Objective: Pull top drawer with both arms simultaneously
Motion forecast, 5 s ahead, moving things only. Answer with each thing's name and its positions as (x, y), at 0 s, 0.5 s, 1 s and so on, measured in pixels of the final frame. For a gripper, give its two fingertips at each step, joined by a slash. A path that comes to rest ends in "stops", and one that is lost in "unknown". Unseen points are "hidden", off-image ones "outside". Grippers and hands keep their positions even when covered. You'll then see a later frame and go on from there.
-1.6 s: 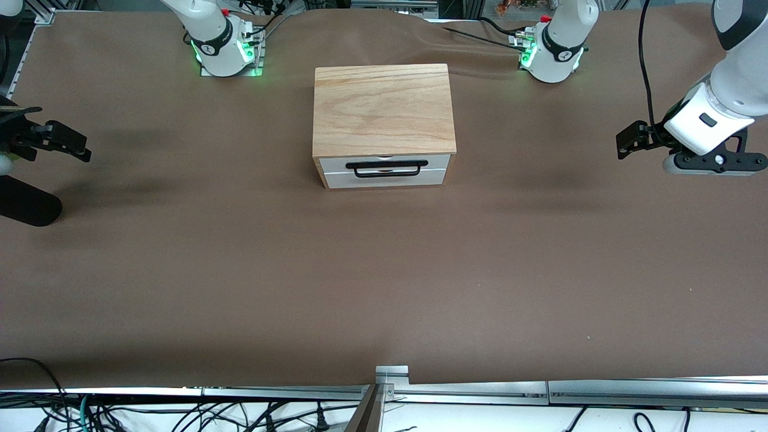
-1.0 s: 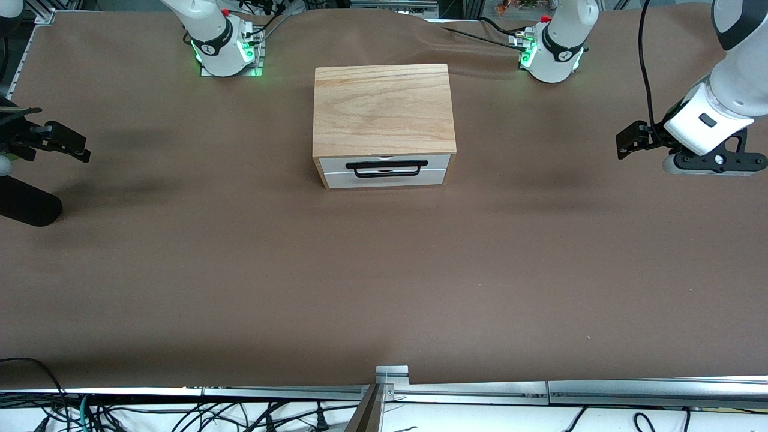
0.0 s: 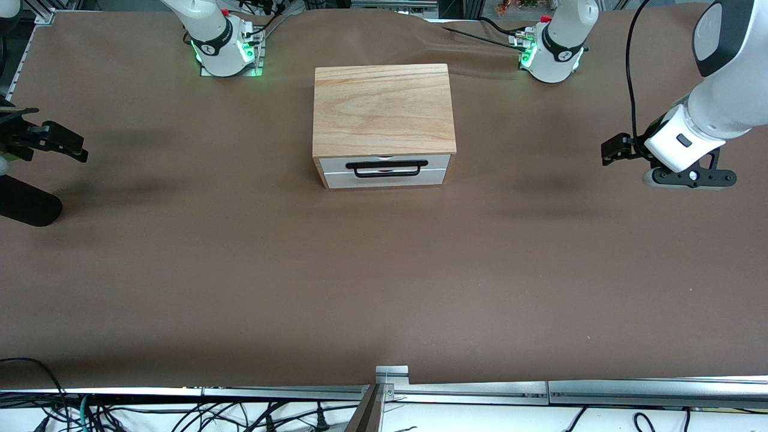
robot's left gripper: (605, 160)/(649, 162) (599, 162)/(642, 165) (602, 164)/(645, 166) (583, 164)/(617, 166) (545, 175)/(569, 182) (510, 182)/(521, 192) (468, 186)/(467, 199) (430, 168)/(427, 184) (423, 159)/(420, 175) (416, 163)/(415, 174) (412, 164)/(411, 173)
robot's right gripper: (33, 156)/(83, 158) (33, 156)/(83, 158) (35, 157)/(84, 159) (101, 186)/(145, 183) (172, 197)/(202, 193) (222, 221)/(240, 215) (265, 230)/(274, 224) (301, 231)/(303, 222) (323, 225)/(324, 214) (342, 216)/(342, 202) (349, 205)/(346, 189)

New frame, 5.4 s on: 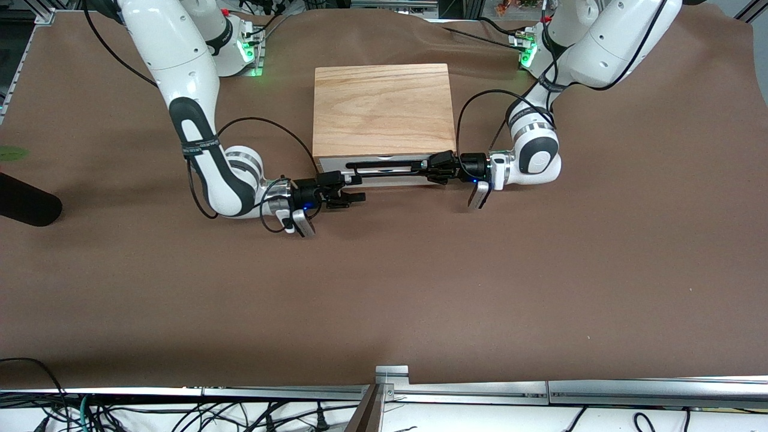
wooden drawer with white front and black handle: (384, 130) (384, 130) (384, 130) (384, 130) (384, 130) (384, 130) (384, 130) (384, 133) (385, 138) (385, 143) (385, 155)
robot's left gripper: (411, 166)/(410, 171) (411, 167)/(410, 170) (411, 167)/(410, 170) (411, 167)/(410, 170) (411, 167)/(410, 170) (411, 167)/(410, 170) (411, 167)/(410, 170) (411, 167)/(410, 170) (411, 169)/(411, 172) (412, 179)/(412, 182) (414, 195)/(414, 197)
robot's right gripper: (367, 195)/(364, 179) (367, 187)/(363, 170) (368, 183)/(364, 169) (369, 178)/(367, 168) (367, 173)/(365, 163) (368, 170)/(367, 166) (368, 169)/(367, 166) (368, 170)/(367, 166) (368, 173)/(368, 170) (369, 183)/(369, 180) (370, 199)/(369, 196)

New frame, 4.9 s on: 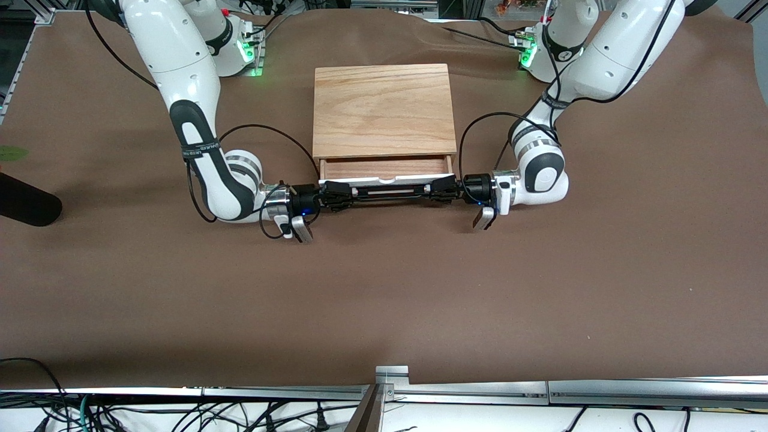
wooden drawer with white front and black handle: (385, 151) (386, 164) (386, 175) (386, 181) (385, 185) (384, 191) stops
robot's left gripper: (414, 191)/(414, 193) (415, 205)/(414, 207) (415, 216)/(415, 218) (416, 223)/(416, 224) (417, 224)/(417, 226) (446, 231)/(443, 235) (454, 228)/(452, 232) (493, 221)/(497, 226) (546, 184)/(571, 193) (614, 152)/(657, 166) (622, 141)/(668, 150)
robot's right gripper: (370, 195)/(369, 192) (370, 209)/(369, 206) (370, 219)/(370, 217) (370, 226)/(370, 224) (372, 229)/(372, 227) (363, 239)/(363, 236) (326, 259)/(327, 249) (278, 253)/(290, 243) (214, 251)/(235, 243) (154, 246)/(185, 240) (74, 220)/(118, 212)

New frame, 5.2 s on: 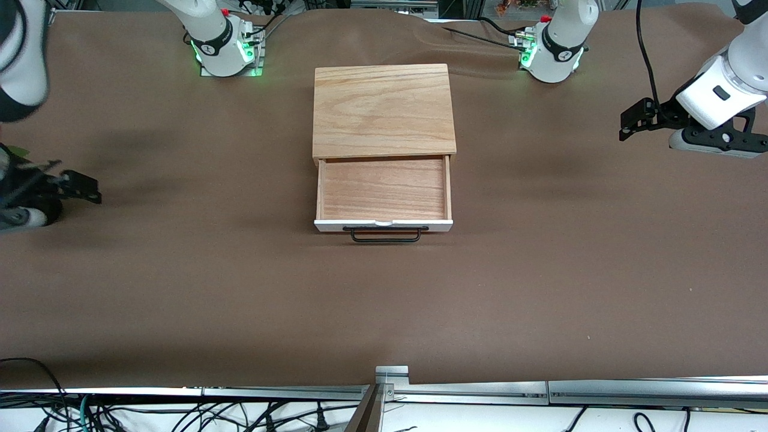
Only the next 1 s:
robot's right gripper: (50, 208)/(98, 200) (2, 144)/(51, 141) (12, 134)/(59, 134)

